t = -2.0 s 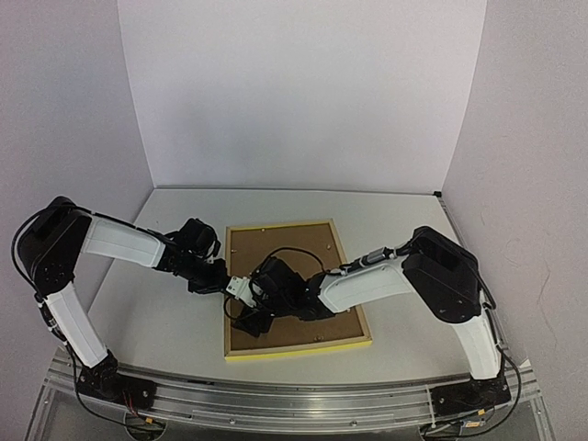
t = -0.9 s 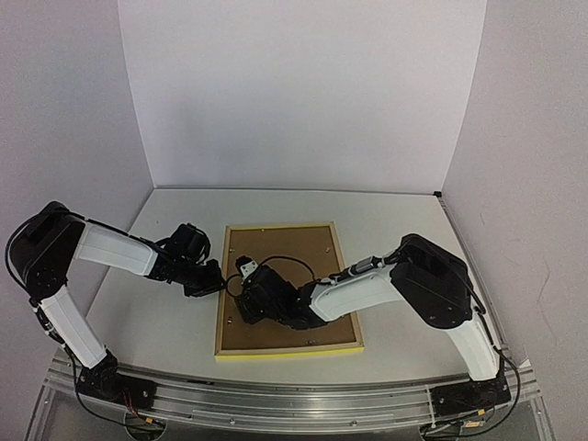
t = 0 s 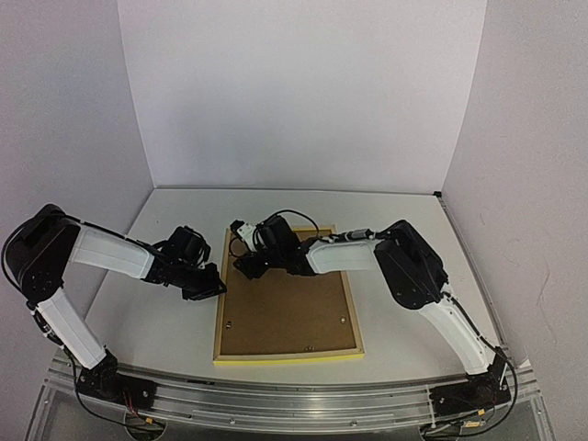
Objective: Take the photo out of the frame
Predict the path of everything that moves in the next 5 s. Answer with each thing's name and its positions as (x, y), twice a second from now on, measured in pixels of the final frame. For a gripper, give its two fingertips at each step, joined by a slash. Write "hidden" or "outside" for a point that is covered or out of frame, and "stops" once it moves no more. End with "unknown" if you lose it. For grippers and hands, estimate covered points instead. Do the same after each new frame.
yellow picture frame: (284, 287) (286, 288) (293, 291) (299, 293) (302, 293) (305, 294) (306, 294) (303, 290) (309, 283) (324, 295) (332, 295)
brown backing board: (284, 287) (286, 288) (293, 291) (299, 293) (302, 293) (305, 294) (306, 294) (303, 290) (309, 283) (324, 295) (332, 295)
robot's left gripper: (220, 291)/(225, 289) (222, 292)/(227, 290) (230, 294)/(235, 293) (235, 296)/(239, 295) (238, 294)/(243, 293) (241, 294)/(245, 292) (229, 287)/(259, 279) (221, 254)/(250, 245) (220, 234)/(249, 229) (240, 247)/(262, 246) (253, 254)/(266, 253)
robot's right gripper: (236, 265)/(252, 250) (235, 263)/(250, 248) (241, 258)/(258, 244) (249, 253)/(268, 240) (252, 249)/(273, 240) (303, 214)/(332, 211) (355, 290)/(379, 292) (364, 292)/(369, 293) (362, 265)/(364, 264) (354, 258)/(355, 256) (349, 251)/(349, 249)

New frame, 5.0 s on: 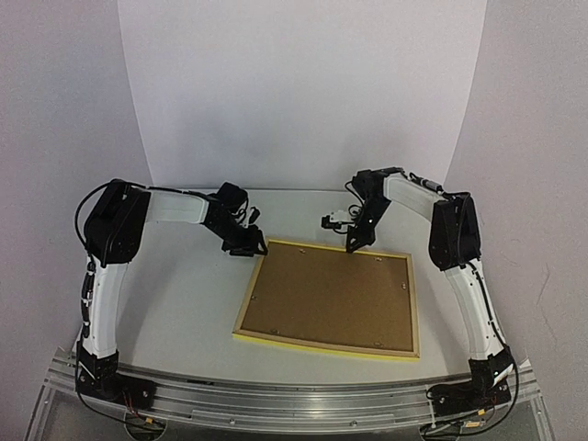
yellow picture frame: (333, 295) (331, 293) (324, 302) (324, 305) (324, 305) (321, 303) (318, 294) (318, 292) (323, 290) (322, 286) (322, 285)
brown backing board: (333, 295) (331, 293) (324, 302) (324, 305) (324, 305) (321, 303) (318, 294) (318, 292) (323, 290) (322, 286) (322, 285)
robot's left gripper: (253, 254)/(266, 253) (253, 259)/(257, 259) (244, 274)/(248, 273) (239, 279)/(243, 278) (239, 280)/(243, 278) (236, 280)/(240, 278) (232, 279)/(236, 277) (233, 279)/(237, 277) (244, 259)/(248, 258) (236, 250)/(264, 247) (202, 246)/(233, 237)
robot's right gripper: (349, 251)/(349, 249) (343, 242)/(350, 219) (282, 195)/(306, 179) (245, 327)/(256, 296) (245, 325)/(256, 296) (242, 321)/(257, 300) (246, 305)/(261, 296) (250, 300)/(274, 282) (293, 346)/(294, 312) (304, 342)/(305, 318) (300, 335)/(301, 331)

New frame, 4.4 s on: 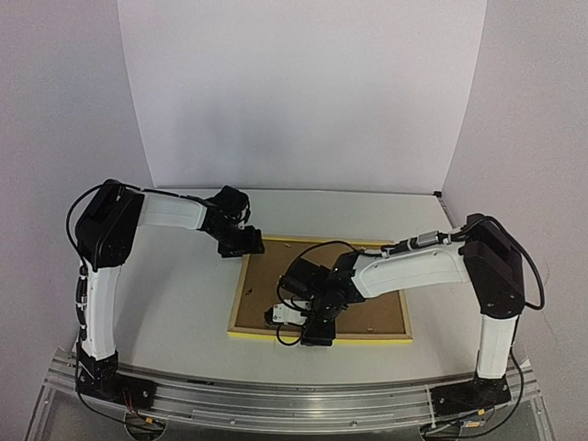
yellow picture frame: (322, 286) (322, 285) (322, 285) (324, 283) (324, 274) (323, 265) (322, 259) (322, 244) (303, 215) (302, 259) (308, 280)
mountain landscape photo: hidden hidden hidden hidden hidden hidden hidden hidden (297, 210) (301, 260) (307, 281)
brown backing board: (322, 286) (322, 285) (322, 285) (324, 283) (324, 274) (323, 265) (322, 259) (322, 244) hidden hidden hidden
clear plastic sheet: hidden hidden hidden hidden hidden hidden hidden hidden (297, 210) (301, 260) (307, 281)
robot's left gripper: (241, 253)/(262, 250) (206, 237)/(238, 228) (211, 284)/(238, 271) (224, 303)/(242, 281) (236, 285)/(238, 279) (234, 278)/(237, 271) (230, 272)/(233, 264) (195, 201)/(211, 165) (179, 194)/(203, 165) (199, 222)/(226, 199) (220, 275)/(248, 263)
robot's right gripper: (308, 344)/(308, 317) (300, 334)/(301, 330) (296, 330)/(296, 327) (293, 327)/(295, 323) (291, 314)/(292, 309) (279, 310)/(285, 280) (285, 280)/(286, 272) (286, 257)/(289, 248) (317, 144)/(324, 144) (335, 221)/(338, 227) (350, 245)/(352, 250)

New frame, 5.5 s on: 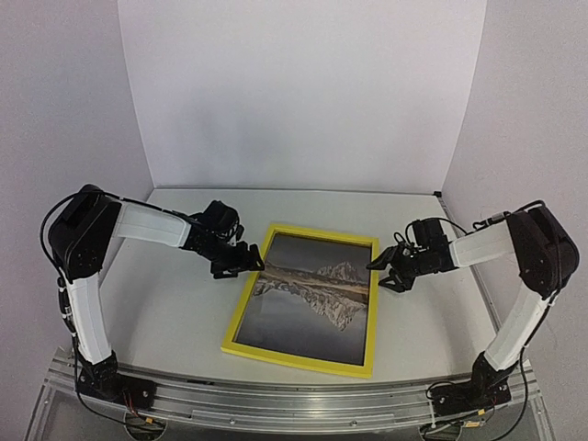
yellow picture frame: (310, 294) (310, 294) (308, 294) (302, 284) (287, 274) (228, 263) (206, 258) (202, 257) stops
clear plastic sheet: (309, 295) (309, 295) (307, 295) (304, 293) (299, 290) (296, 290) (294, 290) stops
robot's left gripper: (237, 274)/(263, 268) (241, 276)/(259, 275) (247, 280)/(252, 280) (243, 275)/(249, 275) (226, 262)/(232, 262) (163, 257)/(169, 258) (151, 246)/(156, 247) (132, 238)/(159, 245) (187, 222)/(216, 221) (253, 270)/(278, 268) (281, 282)/(308, 284)
robot's right gripper: (368, 266)/(380, 281) (370, 272)/(386, 284) (366, 285)/(374, 288) (366, 275)/(372, 276) (351, 263)/(357, 265) (276, 263)/(285, 267) (257, 268)/(281, 275) (321, 253)/(353, 264) (349, 277)/(377, 290) (345, 284)/(369, 298) (345, 283)/(366, 298)

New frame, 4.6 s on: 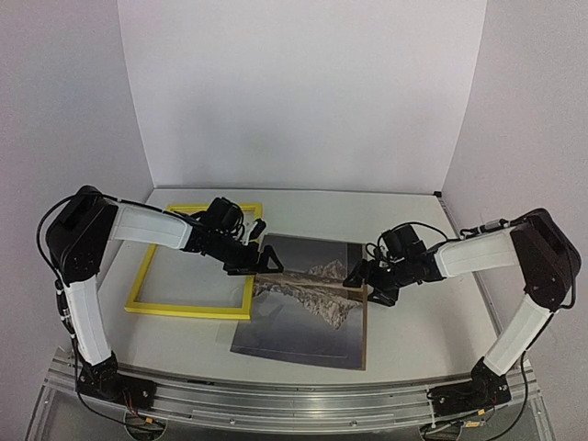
yellow picture frame: (201, 257) (200, 257) (199, 257) (195, 256) (193, 255) (184, 252) (171, 247) (167, 243) stops
mountain landscape photo: (306, 297) (304, 296) (303, 295) (299, 294) (295, 292) (291, 291) (286, 291) stops
brown backing board: (309, 298) (307, 297) (306, 296) (302, 295) (298, 293) (294, 292) (289, 292) stops
clear plastic sheet: (292, 290) (291, 290) (289, 289) (283, 286) (279, 284) (263, 282) (240, 280) (217, 275) stops
robot's left gripper: (257, 271)/(281, 269) (288, 281)/(316, 285) (309, 285)/(341, 298) (308, 284)/(341, 296) (307, 285)/(337, 296) (299, 285)/(328, 294) (258, 281)/(286, 289) (228, 277)/(262, 286) (254, 281)/(288, 285) stops
robot's right gripper: (344, 283)/(367, 298) (348, 284)/(369, 299) (360, 298)/(368, 304) (357, 301)/(359, 302) (355, 300)/(355, 300) (351, 297)/(351, 297) (349, 296)/(350, 296) (348, 294)/(350, 295) (342, 280)/(360, 289) (329, 290)/(346, 300) (318, 285)/(332, 297)

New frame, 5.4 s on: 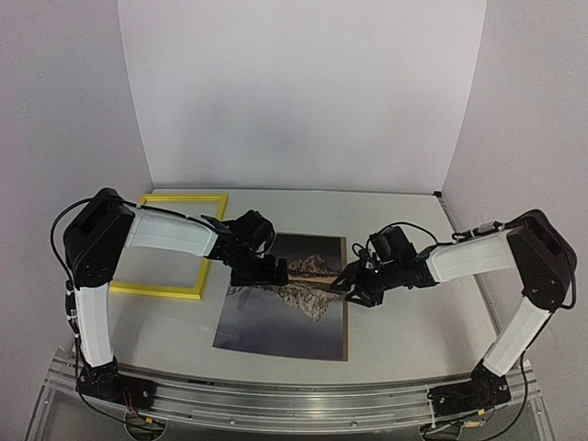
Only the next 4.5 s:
clear plastic sheet: (216, 275) (212, 274) (212, 274) (207, 272) (185, 264) (180, 263) stops
robot's left gripper: (253, 283)/(286, 282) (217, 282)/(251, 280) (208, 276)/(243, 279) (222, 276)/(255, 286) (183, 266)/(213, 271) (195, 270)/(229, 270) (215, 268)/(246, 260) (228, 278)/(250, 270) (233, 281)/(251, 274) (233, 280)/(251, 272)
robot's right gripper: (332, 287)/(346, 298) (340, 303)/(356, 313) (339, 302)/(357, 308) (337, 304)/(355, 306) (336, 302)/(354, 304) (336, 302)/(353, 303) (335, 298)/(350, 299) (335, 302)/(349, 303) stops

